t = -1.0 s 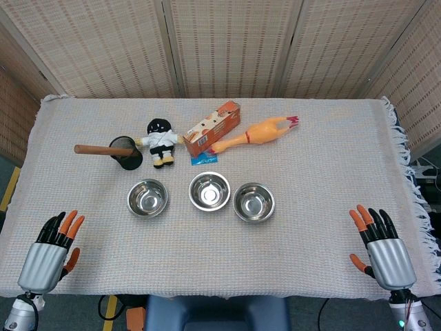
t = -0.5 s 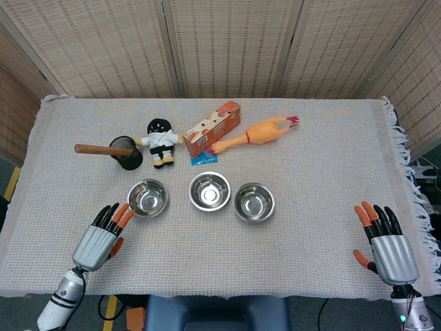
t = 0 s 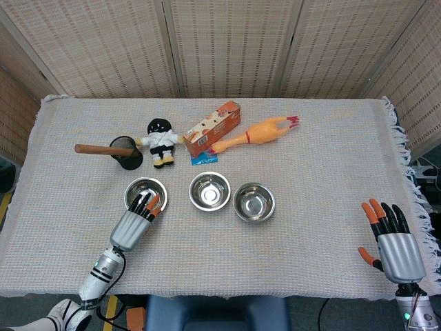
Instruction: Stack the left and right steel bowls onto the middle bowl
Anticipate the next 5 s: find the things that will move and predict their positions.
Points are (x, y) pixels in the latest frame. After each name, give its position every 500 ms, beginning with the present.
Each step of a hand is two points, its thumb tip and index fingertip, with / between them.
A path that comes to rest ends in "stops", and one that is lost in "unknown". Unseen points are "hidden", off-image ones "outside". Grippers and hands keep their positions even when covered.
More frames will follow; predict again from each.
steel bowl: (145, 197) (149, 193) (154, 187) (182, 187) (203, 190) (210, 191) stops
steel bowl: (254, 202) (254, 202) (254, 202) (254, 202) (254, 202) (254, 202) (254, 202) (254, 202) (253, 199) (213, 191) (209, 190)
left robot hand: (150, 222)/(160, 210) (147, 207)/(151, 187) (149, 202)/(150, 177) (175, 204)/(178, 176) (199, 205)/(209, 184) (185, 215)/(200, 193) (127, 230)/(138, 204) (93, 235)/(97, 206) (90, 236)/(94, 207) (83, 234)/(85, 205) (80, 234)/(82, 204)
right robot hand: (360, 249)/(363, 204) (360, 250)/(363, 205) (360, 252)/(364, 207) (362, 253)/(366, 207) (364, 253)/(369, 206) (349, 250)/(349, 206) (303, 239)/(296, 209) (263, 225)/(257, 209) (258, 220)/(252, 204) (221, 213)/(214, 197) (216, 210)/(200, 185)

